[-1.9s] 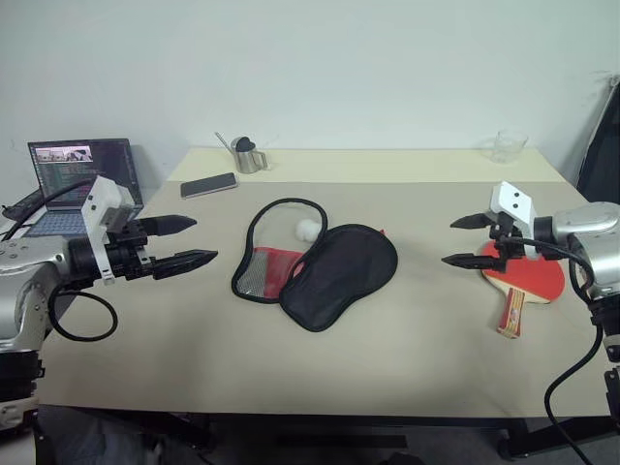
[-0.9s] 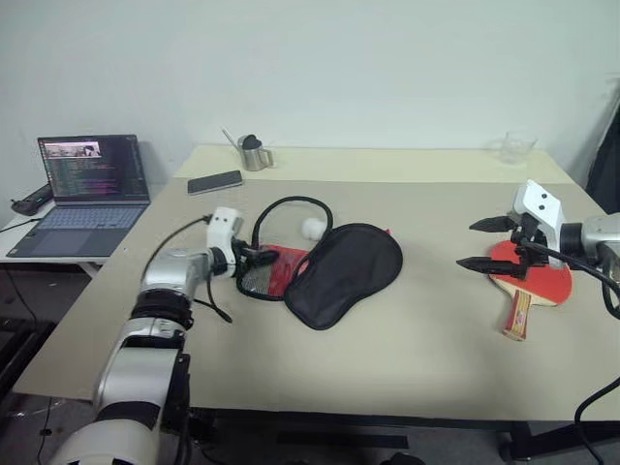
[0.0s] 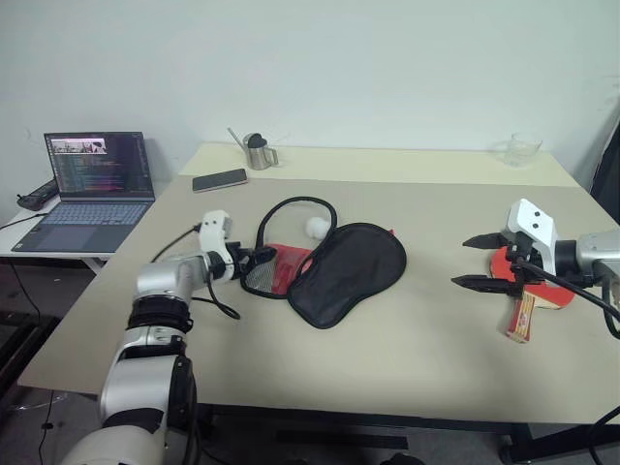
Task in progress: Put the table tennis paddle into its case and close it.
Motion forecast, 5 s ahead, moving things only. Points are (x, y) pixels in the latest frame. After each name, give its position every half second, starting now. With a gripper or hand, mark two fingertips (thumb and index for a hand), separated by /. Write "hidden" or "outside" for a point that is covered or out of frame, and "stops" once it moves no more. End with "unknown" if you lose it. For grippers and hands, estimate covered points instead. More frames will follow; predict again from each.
red and black paddle case: (325, 262) (330, 262) (336, 254) (342, 246) (346, 238) (356, 236) (362, 236) (366, 237) (368, 239) (369, 239) (363, 239)
white plush zipper charm: (318, 228) (322, 228) (322, 228) (323, 228) (325, 229) (328, 230) (330, 230) (331, 229) (333, 229) (333, 229) (328, 229)
left gripper: (273, 249)/(277, 253) (282, 251)/(286, 255) (283, 246)/(287, 251) (285, 242)/(289, 246) (287, 238)/(291, 243) (299, 237)/(303, 241) (308, 239)/(312, 244) (313, 240)/(320, 245) (312, 238)/(335, 244) (294, 241)/(319, 258) (309, 255)/(325, 286)
right gripper: (462, 244)/(450, 280) (468, 242)/(455, 278) (468, 242)/(455, 278) (468, 242)/(455, 277) (468, 241)/(455, 277) (466, 239)/(454, 275) (461, 241)/(449, 277) (461, 242)/(449, 278) (462, 243)/(451, 279) (500, 235)/(478, 268) (531, 264)/(500, 277)

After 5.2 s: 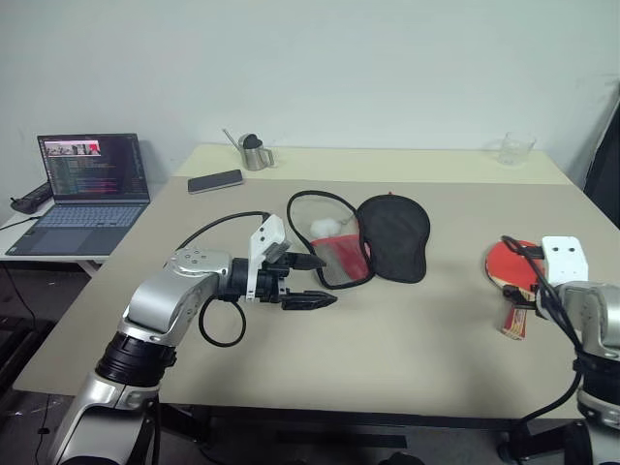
red table tennis paddle: (524, 281) (516, 278) (504, 272) (483, 245) (424, 213) (378, 214) (371, 223) (370, 224) (371, 224) (374, 224) (377, 224)
red and black paddle case: (359, 238) (354, 238) (348, 239) (344, 238) (342, 237) (340, 236) (337, 236) (336, 236) (337, 236) (339, 236) (348, 236)
white plush zipper charm: (325, 229) (319, 229) (314, 231) (311, 230) (309, 229) (307, 229) (305, 229) (304, 229) (305, 229) (307, 229) (310, 228)
left gripper: (326, 263)/(338, 298) (326, 257)/(338, 290) (322, 254)/(336, 286) (316, 249)/(332, 281) (309, 249)/(327, 279) (299, 251)/(318, 282) (292, 251)/(311, 282) (275, 252)/(297, 280) (260, 255)/(285, 275) (277, 255)/(294, 265) (305, 251)/(309, 255)
right gripper: (536, 287)/(503, 289) (525, 293)/(494, 294) (508, 288)/(485, 289) (493, 264)/(475, 264) (440, 236)/(425, 238) (397, 238)/(382, 240) (387, 248)/(372, 249) (397, 228)/(374, 232) (405, 201)/(377, 208) (384, 222)/(357, 231) (377, 234)/(349, 250)

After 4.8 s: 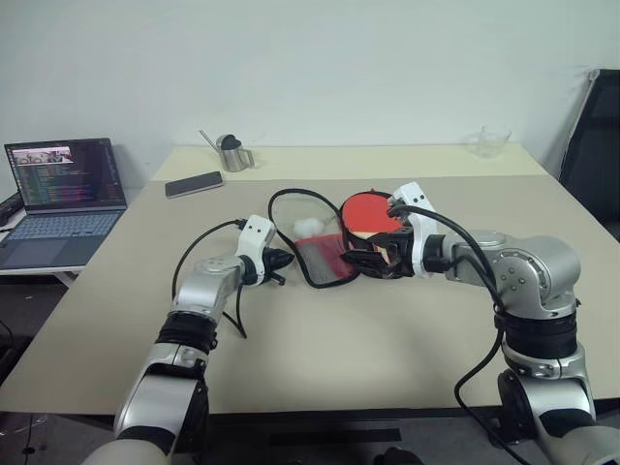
red table tennis paddle: (375, 224) (379, 225) (383, 226) (382, 226) (377, 226) (372, 227) (368, 227) (360, 227) (358, 227) (354, 227) (361, 234)
red and black paddle case: (341, 236) (359, 235) (377, 233) (382, 232) (377, 232) (372, 232) (369, 232) (361, 232) (359, 232) (356, 231) (364, 239)
white plush zipper charm: (309, 229) (313, 228) (316, 228) hidden (311, 228) (306, 229) (303, 230) (296, 230) (294, 231) (298, 229) (305, 229)
left gripper: (291, 254)/(294, 258) (327, 248)/(331, 252) (363, 242)/(368, 246) (354, 209)/(359, 213) (310, 229)/(318, 239) (291, 233)/(313, 259) (289, 232)/(312, 258) (292, 234)/(315, 262) (293, 233)/(317, 260) stops
right gripper: (366, 239)/(339, 256) (392, 226)/(364, 241) (419, 212)/(388, 226) (420, 223)/(394, 232) (398, 252)/(394, 256) (390, 251)/(386, 255) (384, 248)/(380, 253) (378, 244)/(373, 251) (374, 245)/(370, 254) (367, 257)/(364, 264) (377, 271)/(374, 276)

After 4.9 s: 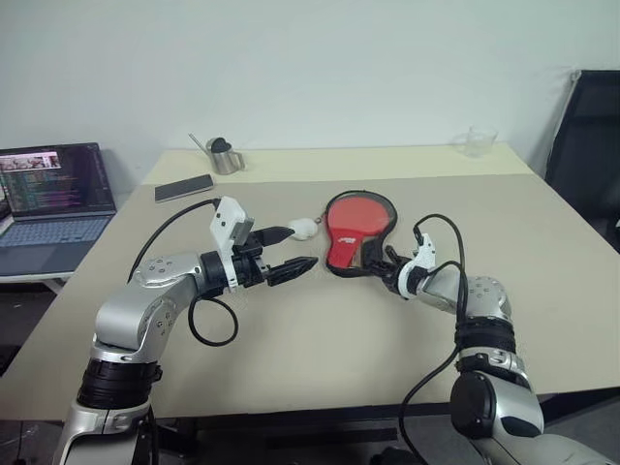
red table tennis paddle: (357, 228) (376, 258) (390, 296) (391, 307) (390, 313) stops
red and black paddle case: (360, 232) (378, 265) (392, 308) (393, 319) (392, 325) stops
white plush zipper charm: (303, 229) (313, 231) (331, 238) (331, 243) (332, 247) (335, 248) (332, 247) (330, 246) (331, 248) (332, 247) (332, 242)
left gripper: (295, 231)/(319, 259) (302, 229)/(325, 258) (309, 235)/(329, 264) (313, 235)/(332, 264) (315, 234)/(335, 264) (316, 234)/(336, 261) (314, 229)/(338, 250) (312, 225)/(341, 240) (319, 238)/(345, 247) (324, 246)/(342, 254) (329, 246)/(338, 251)
right gripper: (372, 262)/(368, 267) (398, 307)/(395, 313) (419, 363)/(417, 371) (418, 376)/(415, 384) (414, 383)/(411, 391) (411, 373)/(406, 383) (398, 325)/(383, 335) (385, 276)/(360, 288) (384, 268)/(357, 279) (388, 271)/(361, 281) (391, 278)/(363, 289)

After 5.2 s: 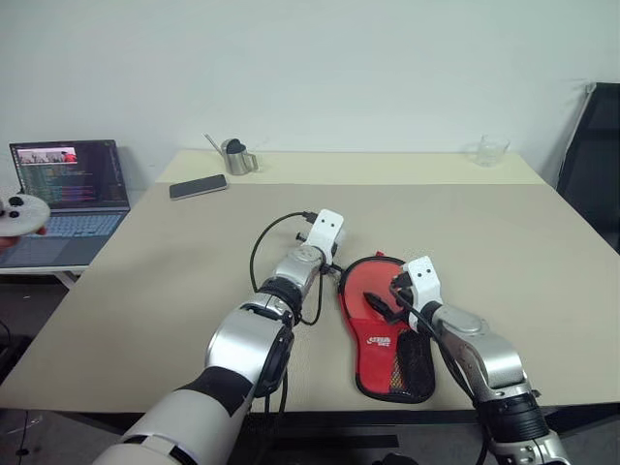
white plush zipper charm: (332, 239) hidden hidden hidden hidden hidden hidden hidden (348, 234) (345, 237) (342, 239)
white VR controller: (15, 216) (61, 221) (106, 226) (143, 236) (154, 248) (135, 268) (113, 261) (8, 252) hidden hidden hidden
left gripper: (331, 244)/(337, 249) (343, 246)/(349, 251) (355, 249)/(361, 253) (375, 252)/(381, 256) (383, 255)/(388, 259) (381, 260)/(387, 264) (371, 254)/(377, 258) (363, 254)/(369, 259) (338, 222)/(361, 232) (343, 243)/(370, 253) (352, 269)/(379, 279)
right gripper: (391, 282)/(363, 293) (393, 292)/(364, 306) (394, 303)/(366, 320) (396, 310)/(367, 329) (396, 310)/(367, 329) (393, 310)/(364, 329) (393, 311)/(364, 330) (398, 308)/(376, 334) (415, 259)/(401, 291) (393, 230)/(372, 251) (369, 231)/(346, 242)
human hand: (2, 213)/(43, 231) (55, 222)/(78, 220) (108, 232)/(113, 210) (148, 249)/(150, 209) (161, 261)/(163, 222) (143, 279)/(177, 247) (126, 270)/(156, 238) (0, 264)/(54, 230) outside outside outside

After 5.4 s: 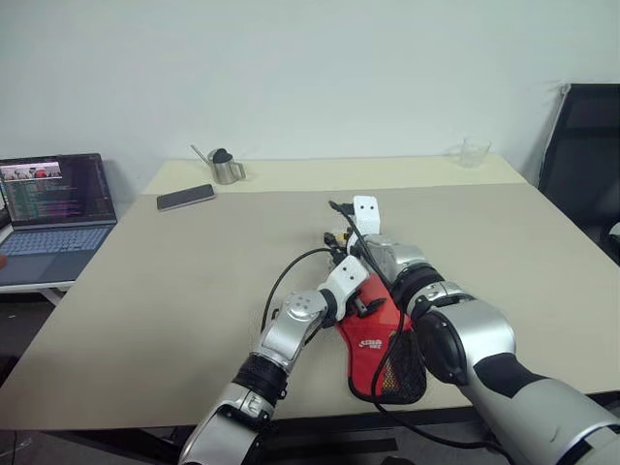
red table tennis paddle: (376, 314) (375, 315) (373, 315) (373, 316) (373, 315) (377, 314) (384, 315) (390, 315) stops
red and black paddle case: (379, 327) (377, 328) (376, 328) (375, 328) (375, 327) (379, 327) (386, 328) (392, 328) stops
white plush zipper charm: (340, 241) (338, 243) hidden hidden hidden (338, 235) (366, 237) (393, 239) (404, 241) stops
white VR controller: hidden (14, 256) (21, 267) (35, 274) (41, 260) (79, 238) (116, 258) (88, 312) (45, 340) (42, 313) (39, 286)
left gripper: (359, 290)/(386, 300) (354, 294)/(376, 316) (347, 296)/(367, 325) (338, 298)/(359, 327) (337, 298)/(358, 326) (343, 297)/(363, 325) (348, 297)/(369, 325) (357, 297)/(376, 325) (366, 296)/(384, 323) (372, 292)/(391, 319) (378, 288)/(397, 316)
right gripper: (351, 232)/(325, 235) (337, 241)/(321, 244) (327, 254)/(316, 257) (327, 266)/(319, 270) (327, 264)/(319, 268) (347, 238)/(340, 244) (379, 239)/(373, 245) (408, 240)/(401, 247) (417, 241)/(407, 247) (412, 238)/(395, 242) (406, 235)/(383, 236)
human hand: (0, 250)/(6, 261) (0, 244)/(37, 262) (1, 255)/(55, 272) (3, 265)/(71, 279) (3, 246)/(74, 262) (42, 217)/(118, 240) (83, 235)/(158, 263) (53, 285)/(142, 317) (5, 314)/(106, 343) (3, 292)/(102, 315) (1, 271)/(99, 287)

